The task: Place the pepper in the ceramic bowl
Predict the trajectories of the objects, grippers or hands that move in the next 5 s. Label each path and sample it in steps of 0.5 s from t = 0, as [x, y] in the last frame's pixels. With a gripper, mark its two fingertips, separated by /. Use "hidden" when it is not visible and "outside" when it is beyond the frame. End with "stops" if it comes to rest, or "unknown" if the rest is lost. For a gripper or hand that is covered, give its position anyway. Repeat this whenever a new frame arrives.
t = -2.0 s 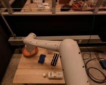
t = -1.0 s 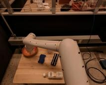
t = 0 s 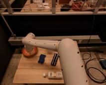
robot's right gripper: [30, 53]/[29, 52] [30, 53]/[29, 52] [30, 53]/[29, 52] [30, 53]/[29, 52] [31, 53]/[30, 52] [31, 53]/[30, 52] [31, 52]/[30, 52] [32, 52]/[31, 52] stops

